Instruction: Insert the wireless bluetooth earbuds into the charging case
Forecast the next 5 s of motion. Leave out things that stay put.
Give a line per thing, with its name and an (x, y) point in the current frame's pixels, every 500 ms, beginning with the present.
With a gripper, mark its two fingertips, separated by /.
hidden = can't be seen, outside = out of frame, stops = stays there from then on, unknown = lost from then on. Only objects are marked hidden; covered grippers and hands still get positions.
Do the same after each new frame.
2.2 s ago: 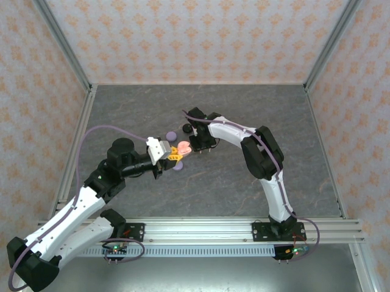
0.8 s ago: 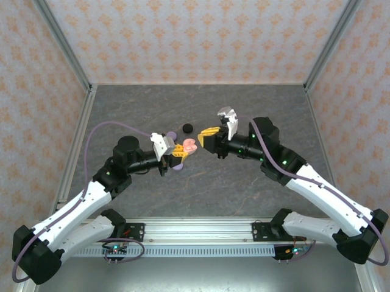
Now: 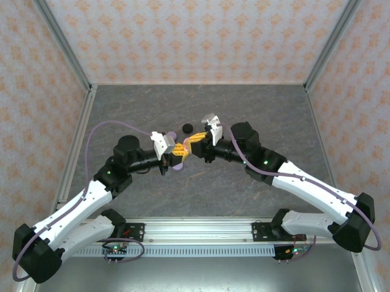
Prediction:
robot's right gripper: (188, 142)/(191, 139) (188, 141)/(190, 139) (187, 143)/(190, 140) (184, 143)/(193, 135) (198, 134)/(206, 129) (193, 141)/(202, 136) (191, 142)/(200, 136) (211, 126)/(223, 124) (214, 146)/(224, 147) (208, 145)/(216, 146) (209, 145)/(214, 146)

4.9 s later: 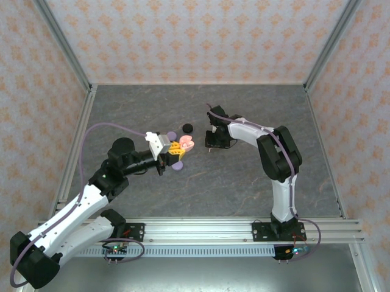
robot's right gripper: (209, 145)/(214, 146) (209, 146)/(213, 146) (210, 138)/(214, 139) (207, 127)/(211, 127) (193, 128)/(198, 128) (192, 130)/(196, 129) (189, 131)/(193, 130) (185, 133)/(192, 132) (194, 123)/(211, 120) (181, 138)/(193, 135) (179, 139)/(186, 134)

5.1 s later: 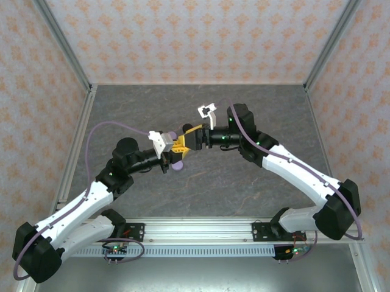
robot's left gripper: (187, 146)/(187, 148) (188, 147)/(188, 148) (188, 145)/(189, 146) (196, 149)/(196, 149) (198, 156)/(200, 157) (190, 149)/(198, 151) (156, 126)/(174, 131) (112, 134)/(136, 131) (108, 140)/(131, 136) (112, 138)/(135, 135) (116, 138)/(139, 137)
robot's right gripper: (179, 139)/(186, 134) (186, 144)/(192, 135) (214, 128)/(232, 125) (234, 131)/(256, 135) (236, 132)/(258, 136) (240, 131)/(263, 135) (269, 133)/(293, 141) (278, 142)/(299, 153) (269, 137)/(290, 144) (266, 129)/(286, 134) (265, 131)/(285, 136)

